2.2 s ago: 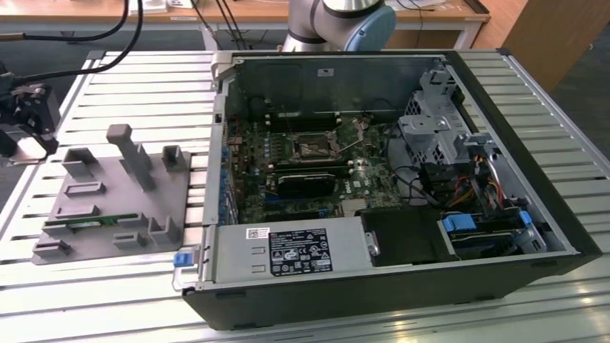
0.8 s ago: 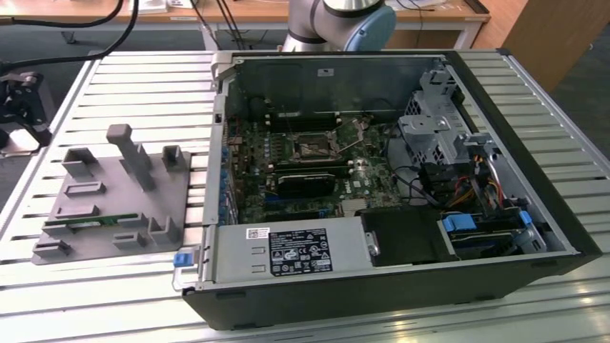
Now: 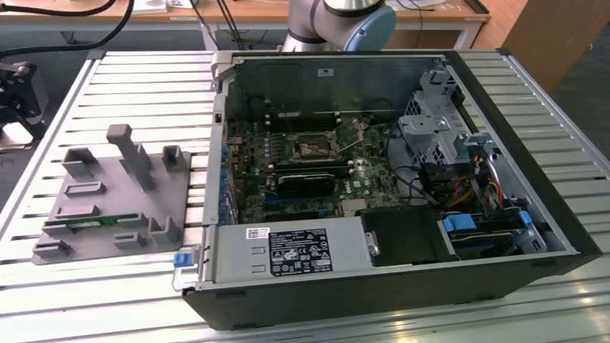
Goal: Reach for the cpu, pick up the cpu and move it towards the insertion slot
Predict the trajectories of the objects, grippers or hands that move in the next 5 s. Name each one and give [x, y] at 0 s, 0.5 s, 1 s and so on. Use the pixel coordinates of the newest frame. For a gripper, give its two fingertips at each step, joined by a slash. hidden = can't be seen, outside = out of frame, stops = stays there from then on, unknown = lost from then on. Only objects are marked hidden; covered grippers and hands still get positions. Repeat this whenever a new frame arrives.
silver square CPU: [11, 136] [7, 131] [3, 126] [0, 119] [0, 114] [0, 109] [0, 105] hidden hidden hidden hidden
gripper: [43, 132]/[5, 134] [39, 128]/outside [33, 122]/outside [28, 116]/outside [23, 110]/outside [18, 104]/outside [14, 99]/outside [9, 93]/outside [3, 86]/outside outside outside

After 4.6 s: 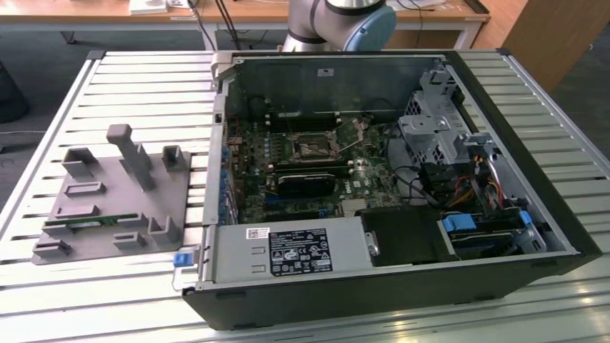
gripper: outside outside outside outside outside [6, 59]/outside [15, 59]/outside [22, 59]/outside [26, 59]/outside [31, 59]/outside [35, 59]/outside

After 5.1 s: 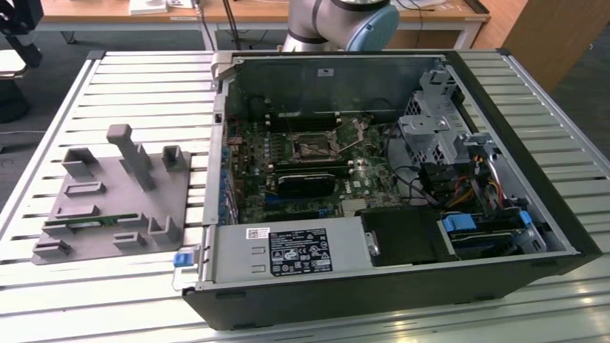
silver square CPU: [6, 64] [16, 64] [26, 64] [36, 65] [49, 69] [68, 74] [91, 78] [115, 81] [139, 83] [162, 84] [183, 86]
gripper: [36, 59]/outside [43, 59]/outside [53, 59]/[7, 60] [65, 59]/[20, 60] [78, 62]/[34, 64] [97, 69]/[53, 70] [121, 73]/[79, 74] [143, 76]/[103, 77] [165, 78]/[126, 79] [184, 79]/[147, 81] [203, 80]/[167, 82]

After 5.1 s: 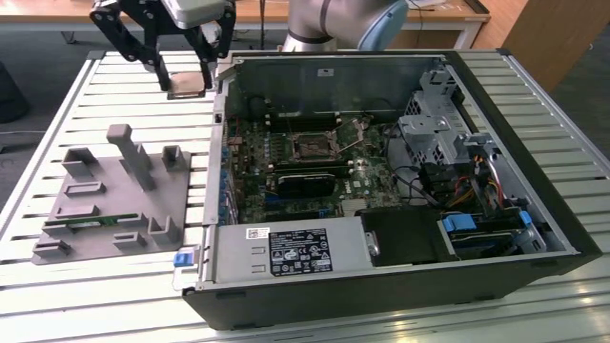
silver square CPU: [187, 86] [199, 81] [211, 77] [223, 74] [234, 71] [246, 69] [258, 68] [270, 68] [281, 68] [290, 68] [299, 67]
gripper: [207, 81]/[170, 82] [227, 80]/[192, 81] [234, 74]/[200, 75] [243, 70]/[209, 71] [253, 68]/[220, 69] [263, 66]/[231, 67] [274, 64]/[243, 65] [287, 64]/[256, 66] [298, 65]/[268, 66] [307, 65]/[277, 66] [315, 64]/[286, 66]

